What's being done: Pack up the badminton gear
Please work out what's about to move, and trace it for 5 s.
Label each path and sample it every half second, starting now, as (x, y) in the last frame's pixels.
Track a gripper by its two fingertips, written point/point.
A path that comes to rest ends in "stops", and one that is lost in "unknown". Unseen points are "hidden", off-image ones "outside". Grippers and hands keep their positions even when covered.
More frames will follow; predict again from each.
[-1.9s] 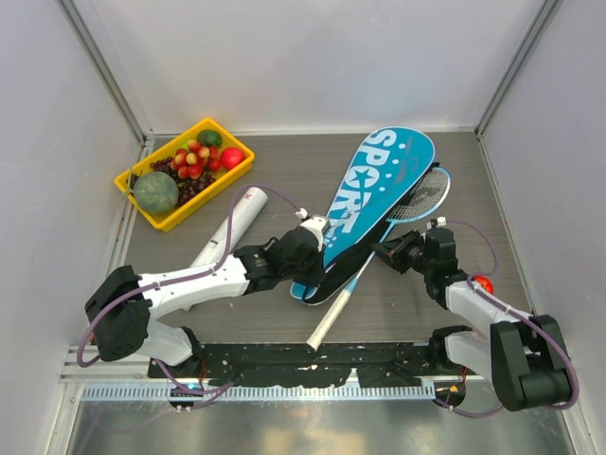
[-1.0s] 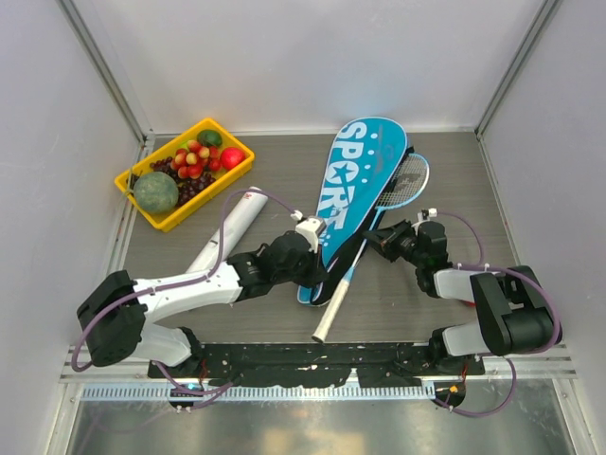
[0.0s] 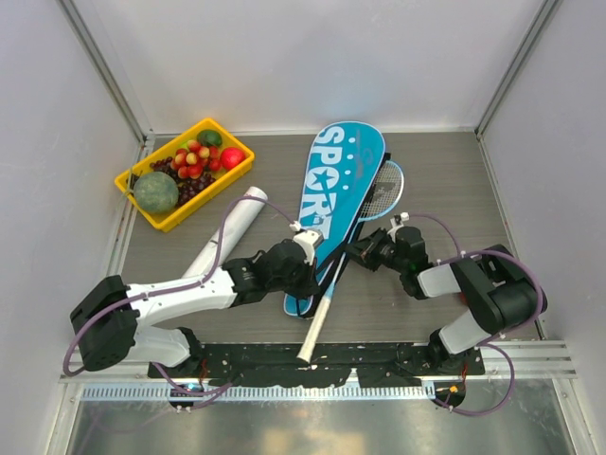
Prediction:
blue SPORT racket bag: (335, 203) (333, 204) (333, 207) (335, 209) (339, 212) (342, 216) (339, 214) stops
blue badminton racket with white handle: (354, 245) (346, 272) (341, 247) (340, 232) (343, 222) hidden hidden hidden hidden hidden hidden
robot's left gripper: (318, 288)/(318, 288) (311, 286)/(311, 286) (312, 288)/(312, 288) (311, 292)/(311, 292) (306, 293)/(306, 294) (307, 297)/(307, 297) (305, 302)/(305, 302) (299, 299)/(311, 304) (276, 269)/(301, 278) (256, 263)/(281, 267) (265, 274)/(285, 278)
robot's right gripper: (341, 249)/(342, 250) (336, 273)/(336, 274) (333, 244)/(333, 246) (334, 226)/(335, 227) (339, 214)/(339, 216) (339, 214)/(339, 216) (334, 220)/(341, 230) (353, 239)/(364, 247) (359, 213)/(380, 228) (347, 229)/(357, 236) (343, 248)/(356, 257)

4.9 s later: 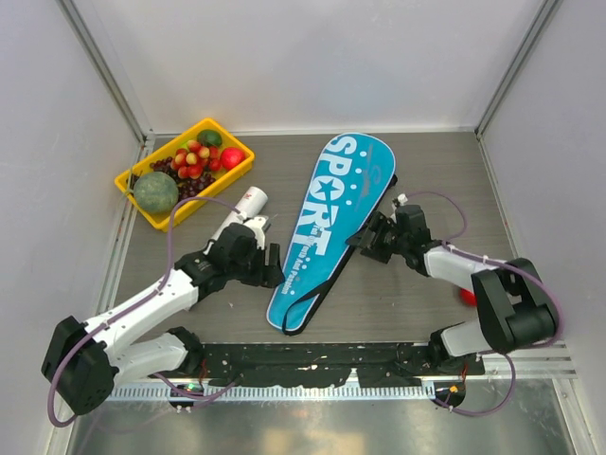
blue SPORT racket bag: (336, 215) (336, 215) (336, 215) (339, 215) (342, 215) (344, 215) (344, 216) (344, 217) (344, 224) (342, 231) (341, 231)
robot's left gripper: (263, 274)/(284, 278) (266, 275)/(286, 278) (266, 284)/(284, 286) (271, 285)/(283, 287) (271, 269)/(283, 270) (269, 260)/(286, 262) (261, 262)/(278, 264) (269, 268)/(287, 270) (289, 263)/(306, 268) (306, 262)/(326, 281) (312, 262)/(332, 285)
robot's right gripper: (347, 242)/(361, 252) (336, 265)/(343, 270) (347, 262)/(348, 262) (373, 260)/(374, 261) (379, 267)/(382, 269) (375, 228)/(397, 240) (352, 243)/(369, 253) (352, 251)/(353, 252) (354, 251)/(355, 251) (341, 251)/(342, 252) (339, 250)/(340, 251)

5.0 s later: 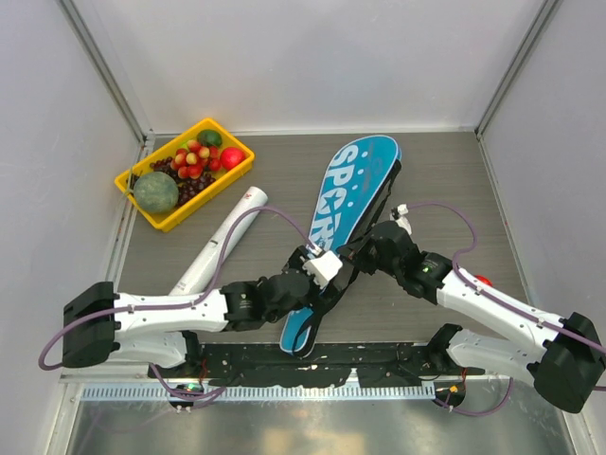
blue SPORT racket bag: (341, 231) (341, 231) (349, 228) (338, 224) (321, 231) (309, 236) (304, 239) stops
robot's left gripper: (312, 262)/(332, 285) (312, 260)/(334, 284) (315, 269)/(319, 272) (297, 267)/(298, 268) (277, 271)/(279, 272) (272, 268)/(273, 269) (269, 265)/(270, 265) (271, 266)/(272, 266) stops
robot's right gripper: (339, 250)/(340, 251) (337, 248)/(338, 249) (335, 248)/(336, 249) (357, 224)/(369, 231) (403, 208)/(414, 213) (403, 210)/(418, 207) (403, 213)/(414, 205) (397, 213)/(407, 204) (388, 206)/(397, 198) (396, 197)/(397, 197) (388, 201)/(389, 200)

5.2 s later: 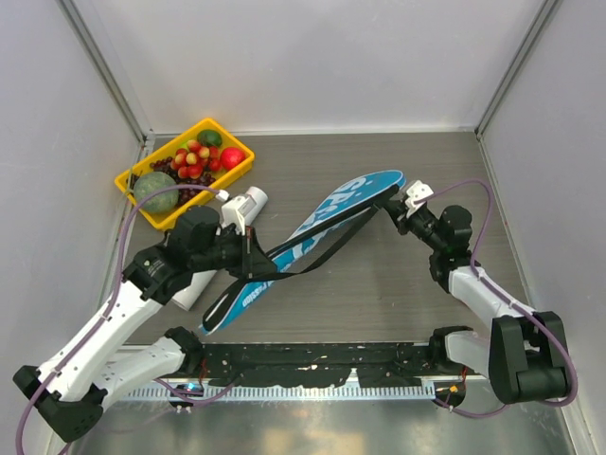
blue SPORT racket bag: (308, 240) (316, 237) (328, 234) (336, 226) (343, 214) (351, 208) (353, 203) (353, 203) (352, 202) (353, 200) (355, 196)
robot's left gripper: (275, 266)/(276, 267) (281, 264)/(282, 264) (287, 263)/(288, 263) (275, 249)/(290, 254) (230, 257)/(250, 276) (234, 268)/(252, 295) (249, 265)/(265, 289) (259, 263)/(264, 271) (262, 258)/(263, 259) (265, 252)/(266, 253) (268, 247)/(268, 248)
robot's right gripper: (382, 202)/(383, 202) (353, 220)/(353, 219) (319, 250)/(320, 249) (306, 245)/(307, 244) (320, 232)/(320, 231) (334, 222)/(336, 221) (340, 210)/(341, 210) (341, 211)/(342, 210) (331, 216)/(332, 216) (292, 237)/(293, 236) (261, 250)/(262, 249)

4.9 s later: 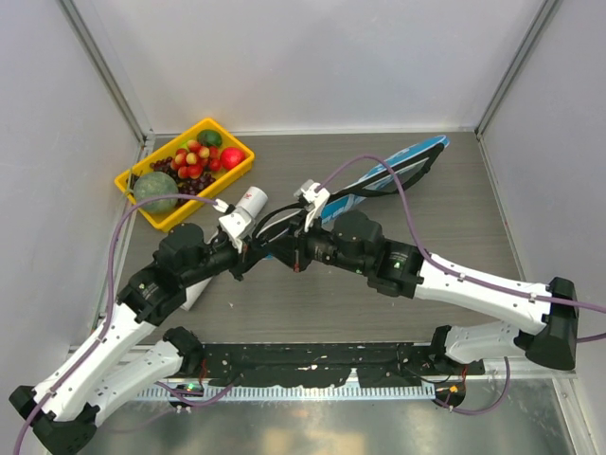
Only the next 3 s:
blue SPORT racket bag: (355, 196) (357, 195) (375, 191) (401, 195) (402, 210) stops
robot's left gripper: (268, 248)/(269, 249) (267, 246)/(268, 247) (280, 254)/(281, 255) (308, 273)/(318, 283) (301, 252)/(326, 277) (219, 222)/(253, 243) (193, 232)/(227, 248)
robot's right gripper: (265, 248)/(265, 247) (258, 248)/(259, 247) (293, 261)/(317, 249) (366, 243)/(395, 248) (401, 242)/(433, 250) (400, 250)/(433, 253) (414, 248)/(444, 250)

